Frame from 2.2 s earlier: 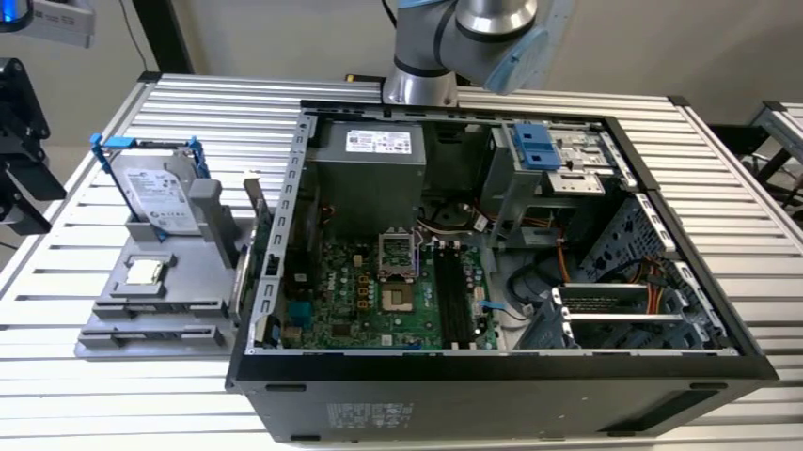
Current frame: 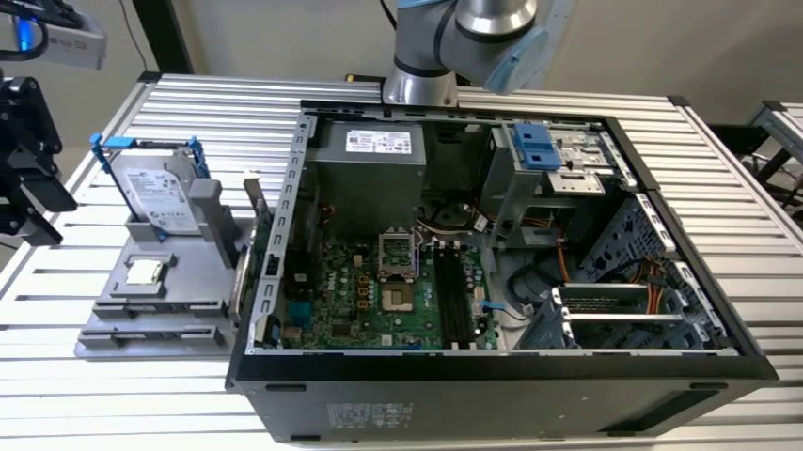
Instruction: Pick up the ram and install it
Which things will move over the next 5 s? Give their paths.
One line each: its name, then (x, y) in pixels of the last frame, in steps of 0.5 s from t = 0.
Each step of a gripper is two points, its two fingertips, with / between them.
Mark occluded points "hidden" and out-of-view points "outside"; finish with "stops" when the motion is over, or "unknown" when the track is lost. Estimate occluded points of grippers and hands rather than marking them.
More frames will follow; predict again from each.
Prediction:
gripper: (63, 174)/(24, 256) (66, 179)/(28, 261) (69, 183)/(31, 264) (73, 187)/(34, 268) (76, 191)/(37, 272) (79, 196)/(42, 276) (82, 201)/(46, 281) (86, 206)/(51, 286) (89, 212)/(55, 291) (93, 216)/(60, 295) (95, 220)/(63, 299)

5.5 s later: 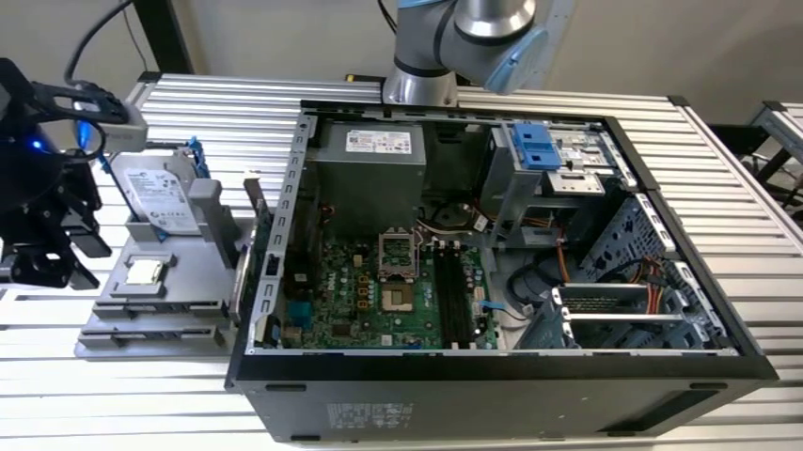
gripper: (98, 225)/(66, 303) (101, 229)/(69, 307) (104, 233)/(72, 310) (105, 238)/(75, 316) (108, 243)/(78, 321) (111, 248)/(82, 325) (113, 252)/(84, 330) (115, 255)/(86, 332) (117, 258)/(89, 335) (120, 262)/(93, 339) (122, 267)/(96, 343)

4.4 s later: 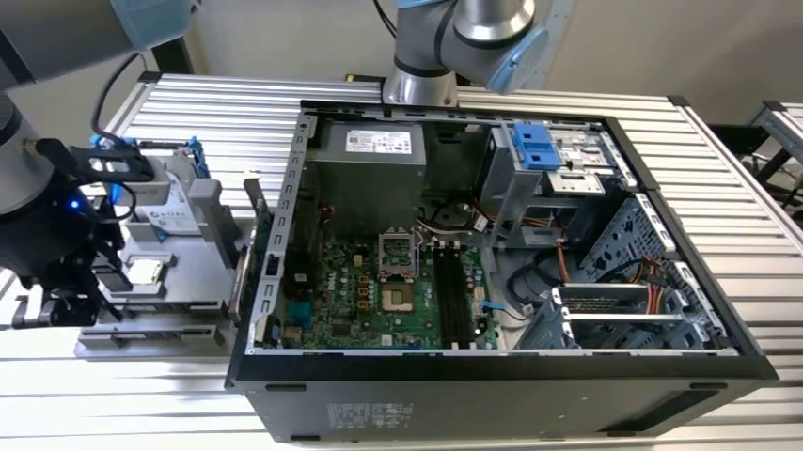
gripper: (120, 261)/(92, 338) (122, 266)/(95, 343) (125, 271)/(98, 347) (126, 275)/(101, 351) (128, 280)/(103, 355) (131, 284)/(106, 359) (132, 288)/(108, 363) (134, 290)/(111, 365) (136, 292)/(113, 367) stops

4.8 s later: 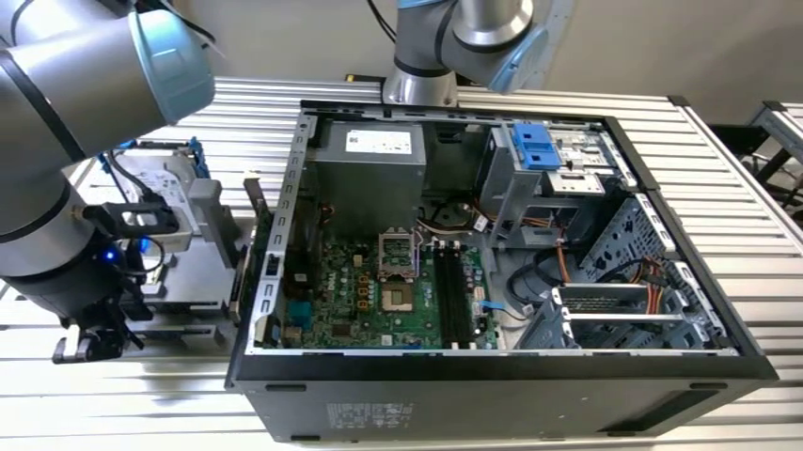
gripper: (141, 294)/(117, 368) (141, 295)/(116, 369) (141, 296)/(117, 370) (142, 296)/(117, 370) (142, 296)/(117, 370) (142, 296)/(117, 370) (135, 336)/(135, 336) stops

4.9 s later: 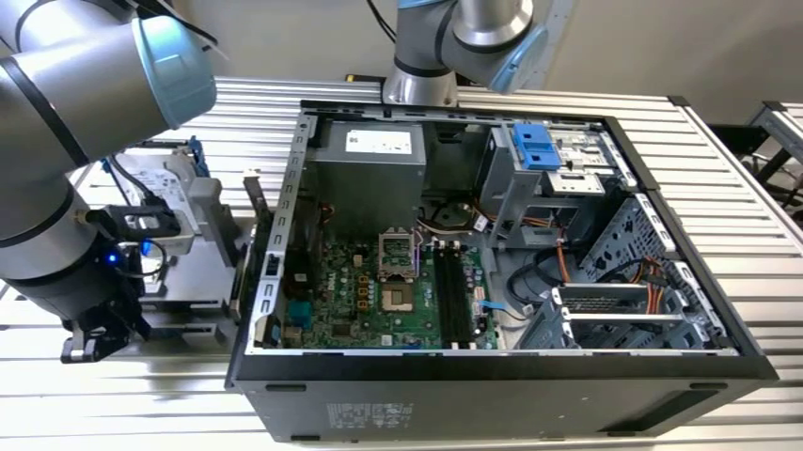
RAM stick: (149, 335) (148, 332) (145, 328) (143, 324) (141, 322) (138, 319) (138, 318) (138, 318) (137, 317) (135, 314) (132, 310)
gripper: (135, 336)/(135, 336) (134, 335)/(134, 335) (131, 332)/(131, 332) (129, 329)/(129, 329) (126, 325)/(126, 325) (123, 322)/(123, 322) (123, 322)/(123, 322) (122, 322)/(122, 322) (121, 321)/(121, 321) (119, 317)/(119, 317) (118, 313)/(118, 313)

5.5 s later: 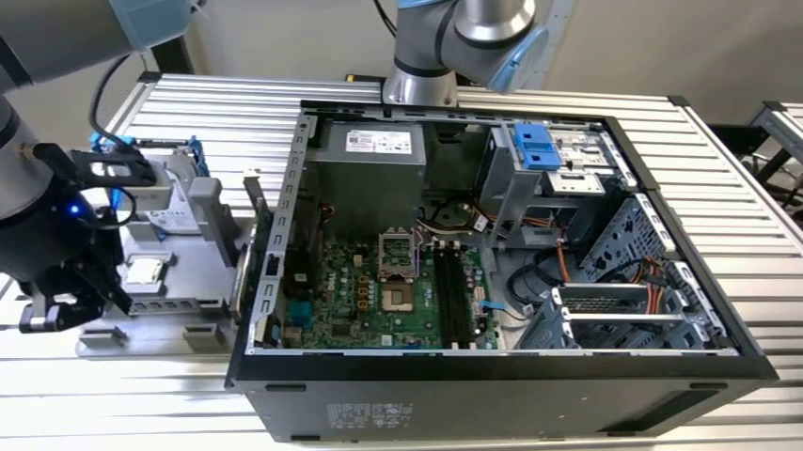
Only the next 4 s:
RAM stick: (130, 306) (128, 303) (125, 299) (125, 299) (123, 295) (120, 291) (118, 287) (115, 284) (113, 281)
gripper: (116, 309)/(116, 309) (113, 305)/(113, 305) (110, 302)/(110, 302) (109, 300)/(109, 300) (106, 297)/(106, 297) (102, 293)/(102, 293) (99, 289)/(99, 289) (96, 286)/(96, 286) (93, 281)/(93, 281)

